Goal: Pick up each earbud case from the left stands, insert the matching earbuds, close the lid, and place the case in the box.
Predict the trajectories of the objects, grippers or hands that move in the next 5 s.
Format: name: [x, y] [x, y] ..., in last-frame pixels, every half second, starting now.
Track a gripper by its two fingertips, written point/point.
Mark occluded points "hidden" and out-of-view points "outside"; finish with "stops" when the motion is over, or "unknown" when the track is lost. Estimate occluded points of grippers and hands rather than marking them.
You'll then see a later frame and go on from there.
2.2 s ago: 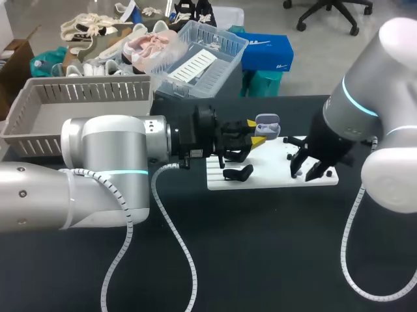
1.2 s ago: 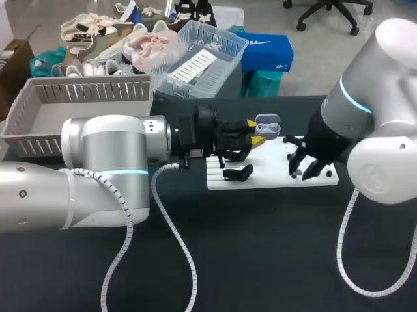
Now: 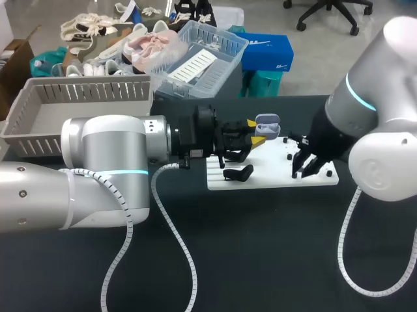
lavender earbud: [298, 173] hidden hidden hidden hidden [273, 128] [269, 127] [266, 127] stops
robot's right gripper: [297, 173]/[302, 175] [298, 174]/[304, 176] [284, 166]/[290, 168] [275, 150]/[281, 149] [276, 130]/[282, 128] [273, 124]/[279, 123] [267, 124]/[273, 122] stops

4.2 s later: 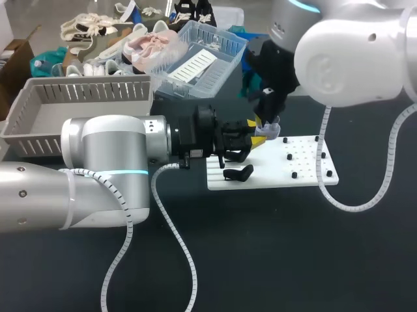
robot's right gripper: [263, 123]/[268, 121] [263, 123]/[268, 121] [265, 126]/[270, 123] [264, 126]/[269, 124] [263, 130]/[268, 127] [260, 129]/[271, 124] [268, 115]/[279, 110] [279, 104]/[290, 101] [271, 105]/[281, 102] [270, 113]/[280, 110] [270, 115]/[281, 112]

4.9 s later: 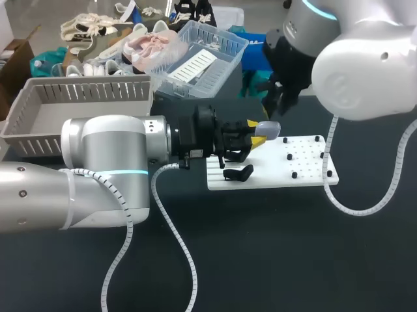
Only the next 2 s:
lavender earbud case: [268, 131] [259, 127] [250, 124] [235, 120] [195, 111]
robot's left gripper: [263, 129]/[265, 138] [263, 129]/[265, 138] [263, 129]/[265, 138] [230, 117]/[233, 126] [189, 109]/[192, 118]
robot's right gripper: [270, 115]/[280, 112] [276, 110]/[286, 104] [277, 104]/[288, 99] [283, 131]/[294, 127] [284, 137]/[293, 130]

